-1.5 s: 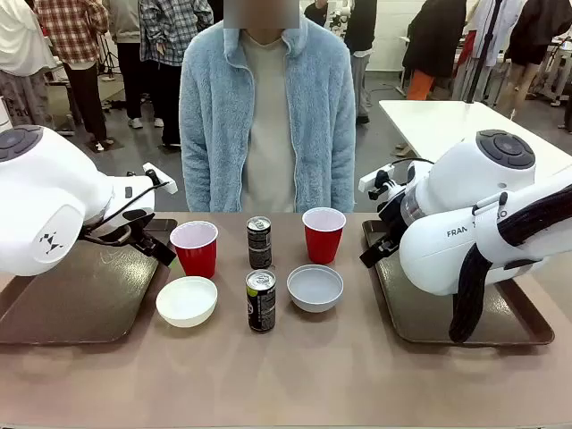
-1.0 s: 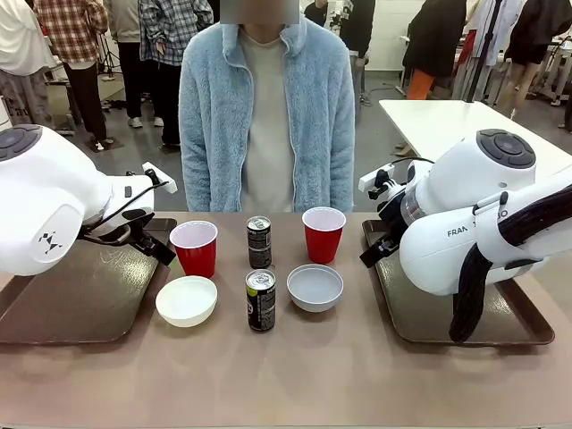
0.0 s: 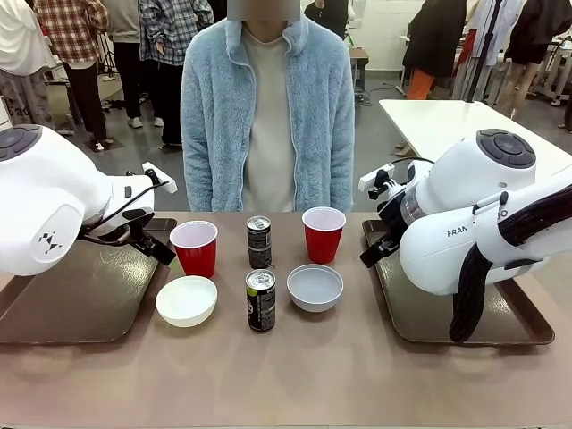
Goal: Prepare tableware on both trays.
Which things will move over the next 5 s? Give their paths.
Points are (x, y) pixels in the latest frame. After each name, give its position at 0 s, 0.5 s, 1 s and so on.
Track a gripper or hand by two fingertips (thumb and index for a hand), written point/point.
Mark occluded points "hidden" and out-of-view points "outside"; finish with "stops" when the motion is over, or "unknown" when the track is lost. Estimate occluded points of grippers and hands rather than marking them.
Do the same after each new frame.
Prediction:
black drink can: (259, 242) (259, 242) (259, 242) (259, 242) (259, 242) (259, 242) (259, 242) (259, 242) (260, 234) (261, 220) (273, 205)
hand on the right: outside outside outside outside outside outside outside (316, 192)/(316, 202) (301, 192)/(303, 204) (277, 192)/(281, 207) (267, 189)/(275, 205)
robot's left gripper: (172, 264)/(143, 244) (174, 258)/(146, 237) (117, 251)/(91, 223) (115, 252)/(89, 229) (92, 217)/(81, 226) (39, 208)/(27, 228) (15, 220)/outside (6, 228)/outside (7, 228)/outside (7, 228)/outside (45, 219)/(18, 230)
robot's right gripper: (395, 243)/(365, 263) (397, 241)/(368, 263) (435, 234)/(398, 261) (443, 235)/(403, 257) (486, 212)/(464, 200) (548, 233)/(539, 206) (534, 273)/(522, 244) (539, 274)/(525, 246) stops

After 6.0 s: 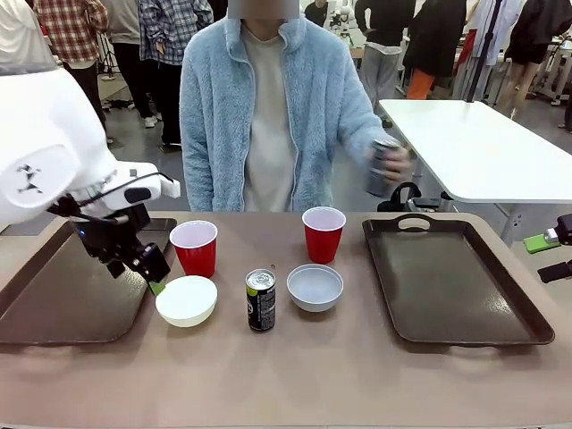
black drink can: (382, 168) (454, 223) stops
red plastic cup: (195, 249) (195, 249) (195, 249) (195, 249) (195, 249) (195, 249) (182, 242) (150, 223) (102, 228) (76, 237) (76, 237)
white bowl: (187, 301) (187, 301) (187, 301) (188, 302) (190, 302) (173, 282) (130, 243) (85, 227) (34, 257) (4, 283) (51, 281)
hand on the left: outside outside outside outside outside outside (201, 202)/(143, 217) (174, 203)/(117, 206) (125, 220)/(71, 213) (100, 231)/(44, 222) (123, 186)/(104, 181)
hand on the right: (368, 156)/(383, 156) (445, 221)/(471, 213) (416, 194)/(425, 189) outside outside outside outside outside outside outside outside
robot's left gripper: (159, 292)/(123, 276) (184, 309)/(151, 294) (183, 290)/(172, 285) (181, 290)/(173, 287) (176, 289)/(175, 289) (162, 283)/(161, 283) (106, 226)/(105, 226) (52, 216)/(51, 216) (16, 240)/(15, 239) outside (30, 269)/(29, 268)

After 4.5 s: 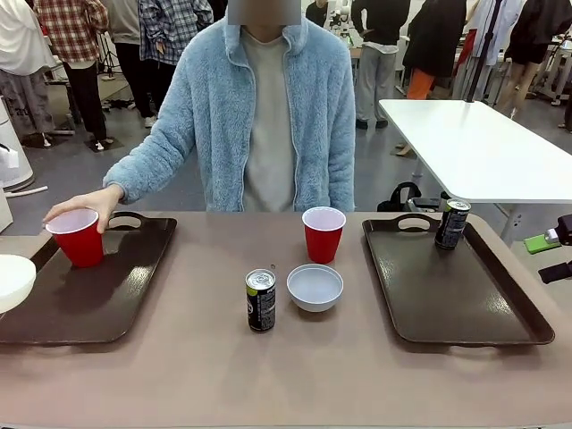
red plastic cup: (324, 234) (324, 234) (324, 234) (324, 234) (324, 234) (324, 234) (324, 234) (324, 234) (323, 234) (282, 160) (270, 112)
white bowl: (4, 283) (51, 281) (95, 283) (98, 289) stops
hand on the left: (100, 231)/(44, 222) (123, 186)/(104, 181) outside outside outside outside outside outside outside outside outside
hand on the right: outside outside outside outside outside outside outside (308, 223)/(338, 245) (307, 223)/(339, 237) (262, 166)/(273, 185) (251, 123)/(266, 131)
robot's left gripper: outside (30, 269)/(29, 268) (76, 274)/(75, 273) (91, 282)/(63, 275) (92, 281)/(66, 274) (94, 268)/(59, 258) (95, 260)/(58, 251) (95, 261)/(58, 252) (92, 240)/(61, 245) (50, 163)/(36, 189) (7, 155)/(1, 186)
robot's right gripper: (541, 277)/(527, 249) (541, 277)/(527, 248) (541, 277)/(527, 248) (541, 277)/(527, 248) (541, 277)/(527, 249) (541, 277)/(527, 249) (541, 277)/(527, 249) (541, 277)/(527, 249) (556, 262)/(532, 234) (570, 236)/(525, 217) (534, 236)/(481, 225)

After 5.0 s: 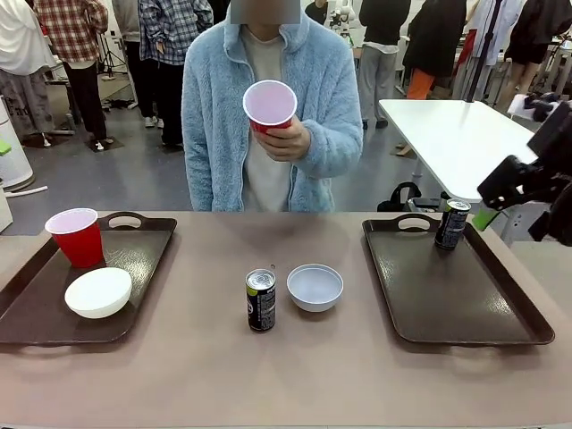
black drink can: (261, 300) (261, 300) (261, 300) (261, 300) (261, 300) (261, 300) (261, 300) (261, 300) (261, 300) (259, 292) (243, 248)
red plastic cup: (270, 112) (366, 181) (474, 245) (478, 257) stops
hand on the left: outside outside outside outside outside outside outside outside (242, 220)/(235, 231) (276, 278)/(266, 292) (258, 234)/(251, 247)
hand on the right: (251, 123)/(266, 131) (340, 179)/(374, 200) (438, 241)/(472, 237) (403, 229)/(435, 226) (324, 197)/(327, 207) outside outside outside outside outside outside
robot's left gripper: (7, 155)/(1, 186) outside outside stops
robot's right gripper: (534, 236)/(481, 225) (515, 251)/(463, 242) outside/(544, 283) outside outside/(533, 279) (479, 268)/(432, 272) (487, 269)/(440, 272) (455, 275)/(411, 282) (389, 270)/(352, 282) (434, 293)/(403, 316) (462, 298)/(432, 325)

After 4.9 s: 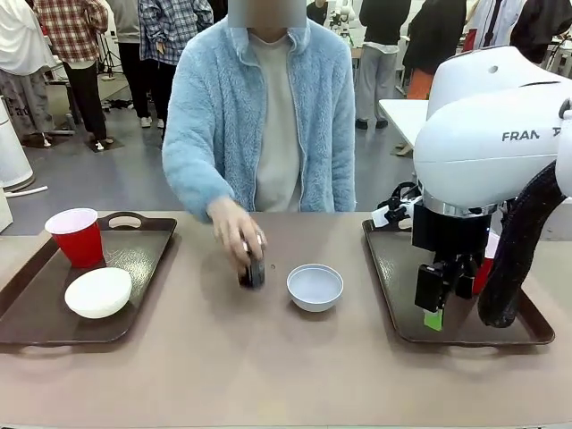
black drink can: (250, 258) (216, 207) (183, 172) (154, 201) (125, 231) stops
grey-blue bowl: (315, 288) (315, 288) (315, 288) (315, 288) (315, 288) (313, 288) (302, 272) (332, 258) (398, 256) (459, 263) (440, 273)
hand on the left: (265, 245)/(259, 258) (228, 190)/(217, 204) (197, 148)/(182, 162) (191, 159)/(176, 169) (185, 170)/(171, 176) outside outside outside outside outside outside
robot's right gripper: (464, 298)/(434, 326) (436, 285)/(401, 306) (379, 269)/(336, 276) (361, 268)/(320, 267) (350, 285)/(321, 284) (339, 289)/(333, 289) (331, 277)/(330, 277) (348, 247)/(346, 247) (451, 256)/(449, 256) (490, 262)/(488, 262) (468, 274)/(466, 274)

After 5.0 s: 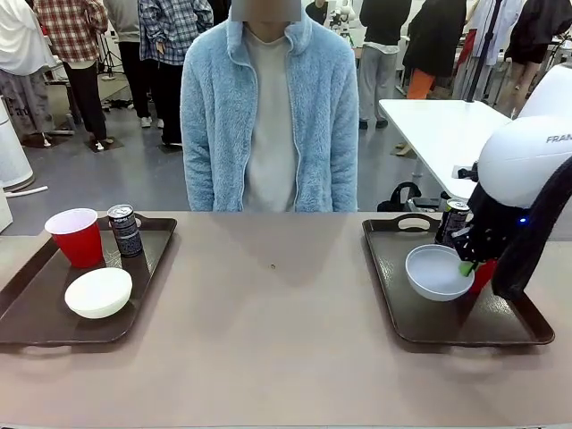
grey-blue bowl: (440, 273) (425, 268) (425, 268) (423, 277) (421, 286) stops
robot's right gripper: (468, 274)/(466, 274) (450, 270)/(448, 270) (450, 270)/(448, 270) (450, 285)/(441, 284) (459, 287)/(434, 286) (476, 271)/(434, 270) (487, 252)/(442, 251) (487, 256)/(442, 255) (487, 256)/(442, 255) (512, 213)/(473, 193) outside

